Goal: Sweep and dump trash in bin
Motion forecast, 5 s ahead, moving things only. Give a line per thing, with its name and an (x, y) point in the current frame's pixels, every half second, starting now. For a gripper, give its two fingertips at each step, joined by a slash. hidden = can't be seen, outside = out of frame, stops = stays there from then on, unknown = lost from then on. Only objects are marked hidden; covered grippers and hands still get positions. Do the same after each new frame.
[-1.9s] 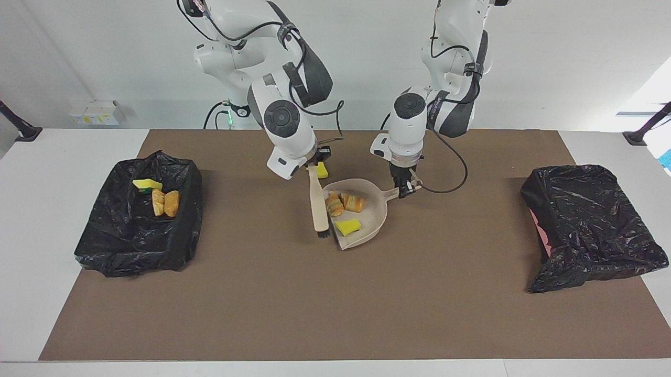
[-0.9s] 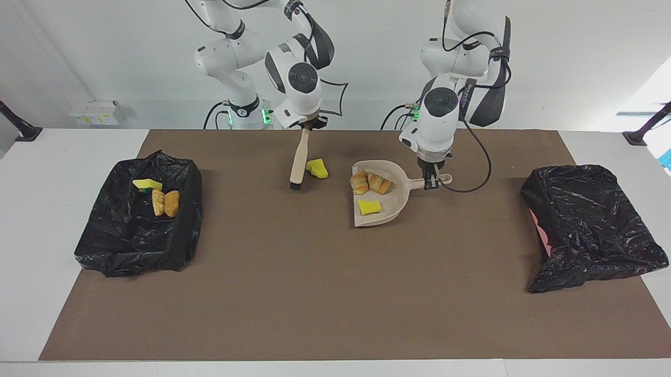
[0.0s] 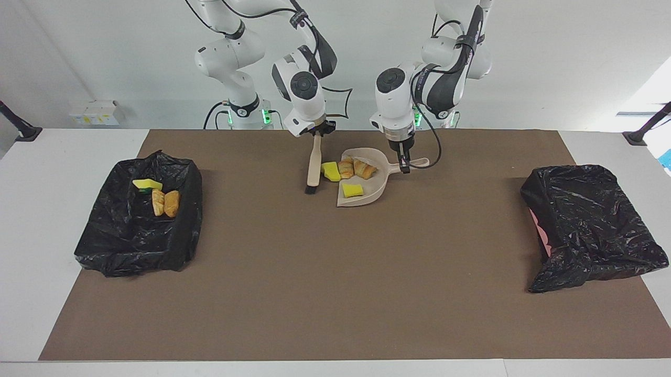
beige hand brush: (315, 162) (340, 163) (347, 159) (335, 154) (330, 152) (340, 147) (349, 144) stops
beige dustpan: (367, 176) (365, 179) (368, 185) (370, 190) (375, 195) (406, 196) (454, 196) (509, 194) (561, 191) (606, 194) (628, 196)
yellow sponge: (352, 190) (360, 192) (367, 199) (372, 205) (380, 211) (413, 214) (462, 216) (520, 214) (573, 209) (617, 212) (608, 222)
yellow and green sponge: (330, 171) (350, 167) (362, 168) (352, 173) (356, 187) (387, 187) (438, 190) (496, 190) (546, 188) (588, 194) (583, 208)
small croissant: (346, 168) (364, 166) (370, 174) (365, 175) (375, 181) (407, 182) (463, 194) (526, 201) (579, 197) (621, 200) (610, 210)
small croissant: (364, 169) (372, 172) (372, 181) (372, 184) (379, 189) (410, 189) (455, 190) (510, 187) (560, 182) (603, 183) (605, 190)
robot's left gripper: (405, 166)/(406, 173) (404, 170)/(404, 177) (407, 177)/(409, 184) (410, 182)/(412, 189) (416, 186)/(419, 194) (443, 187)/(447, 195) (496, 187)/(501, 196) (559, 182)/(565, 191) (614, 165)/(621, 174) outside outside
robot's right gripper: (315, 134)/(322, 135) (336, 134)/(343, 133) (339, 130)/(346, 128) (326, 122)/(334, 121) (323, 121)/(331, 120) (330, 119)/(337, 118) (347, 116)/(354, 115) (346, 121)/(353, 121) (345, 124)/(352, 124) (343, 127)/(358, 127) (321, 146)/(347, 148)

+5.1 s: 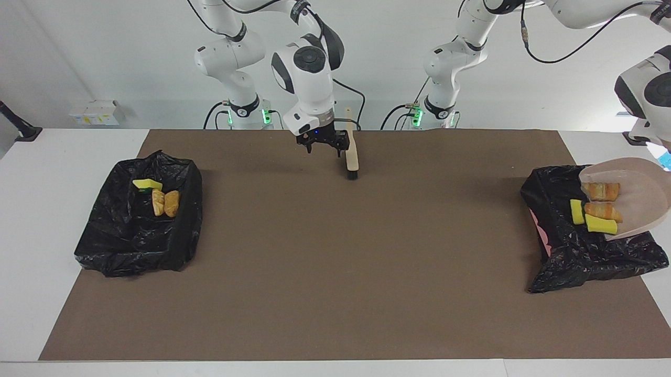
beige dustpan: (631, 196) (651, 180) (613, 178) (556, 186) (500, 199) (444, 203) (385, 218) (356, 233) (347, 234) stops
small croissant: (601, 192) (586, 196) hidden hidden (585, 196) stops
robot's left gripper: outside outside outside (593, 140)/(604, 147) (514, 150)/(526, 153) (437, 154)/(448, 155) (365, 178)/(375, 177) (343, 192)/(352, 192) (335, 197)/(358, 197) (374, 200)/(404, 201) (449, 191)/(482, 194)
robot's right gripper: (310, 152)/(338, 156) (263, 159)/(294, 165) (216, 132)/(251, 137) (176, 117)/(211, 125) (156, 115)/(194, 123) (155, 117)/(193, 125) (160, 111)/(198, 119) (161, 110)/(198, 118) stops

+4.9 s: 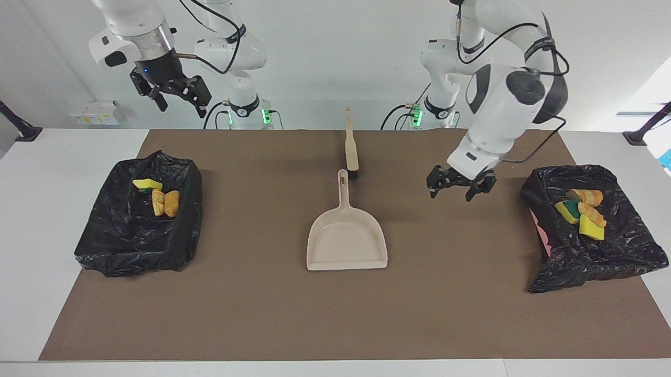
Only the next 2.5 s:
robot's left gripper: (432, 196)/(464, 199) (488, 170)/(523, 174) (523, 161)/(557, 162) (529, 139)/(566, 140) (525, 138)/(562, 139) (516, 138)/(553, 140)

